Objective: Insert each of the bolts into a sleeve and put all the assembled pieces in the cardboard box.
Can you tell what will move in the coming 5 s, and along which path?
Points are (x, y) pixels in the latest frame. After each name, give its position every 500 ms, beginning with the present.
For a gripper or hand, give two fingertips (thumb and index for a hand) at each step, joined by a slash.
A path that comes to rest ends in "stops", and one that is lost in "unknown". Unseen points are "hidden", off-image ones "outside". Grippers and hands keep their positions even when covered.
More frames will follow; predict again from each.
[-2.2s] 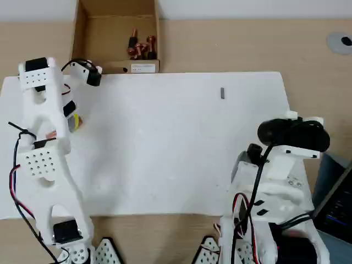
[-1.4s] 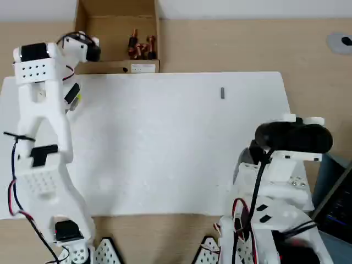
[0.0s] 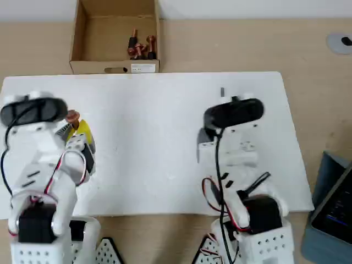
copper bolt: (78, 128) (79, 135) (93, 137) (122, 138) (128, 141) (129, 141) (130, 140) (134, 146) (140, 156) (147, 163) (155, 158)
black sleeve: (211, 130) (186, 132) (168, 146) (152, 158) (149, 160) stops
left gripper: (71, 123)/(83, 120) (68, 132)/(80, 125) (84, 134)/(94, 127) (113, 134)/(125, 128) (120, 135)/(131, 131) (121, 135)/(132, 130) (122, 134)/(133, 130) (126, 141)/(137, 137) (132, 151)/(143, 150) (131, 151)/(145, 153) (98, 143)/(103, 143)
right gripper: (202, 129)/(218, 129) (178, 133)/(193, 129) (161, 149)/(174, 142) (146, 162)/(158, 152) (143, 164)/(155, 152) (142, 165)/(154, 153) (142, 165)/(154, 153) (142, 165)/(153, 153) (142, 165)/(153, 153) (142, 165)/(153, 153) (149, 162)/(160, 150)

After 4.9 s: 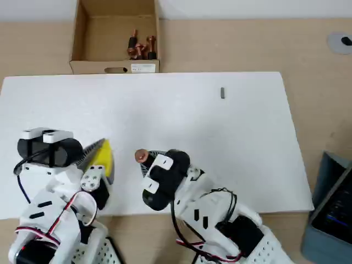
copper bolt: (147, 162) (185, 141) (201, 134) hidden hidden hidden hidden hidden hidden (130, 53) (130, 53)
black sleeve: (149, 162) hidden hidden hidden hidden hidden hidden hidden hidden hidden (132, 57)
left gripper: (103, 139)/(107, 140) (78, 156)/(84, 155) (77, 168)/(82, 167) stops
right gripper: (141, 165)/(153, 152) (178, 148)/(191, 140) (193, 141)/(207, 135) (182, 100)/(197, 93) (160, 67)/(173, 60) (136, 53)/(147, 46) (127, 56)/(138, 50) (126, 57)/(138, 49) (126, 57)/(140, 46) (130, 55)/(143, 46) (153, 51)/(165, 43)

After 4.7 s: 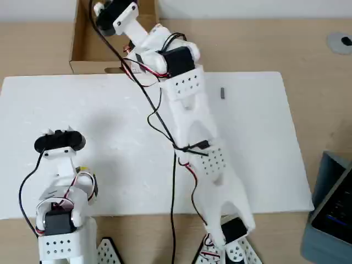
right gripper: (133, 54)/(144, 45) (167, 49)/(179, 42) (211, 58)/(223, 53) (228, 93)/(240, 90) (224, 131)/(235, 128) (220, 148)/(229, 146) (217, 159)/(224, 157) (214, 163)/(220, 161) stops
human hand: outside outside outside outside outside outside outside outside (327, 263)/(324, 236) (325, 261)/(325, 230) (323, 256)/(326, 221)

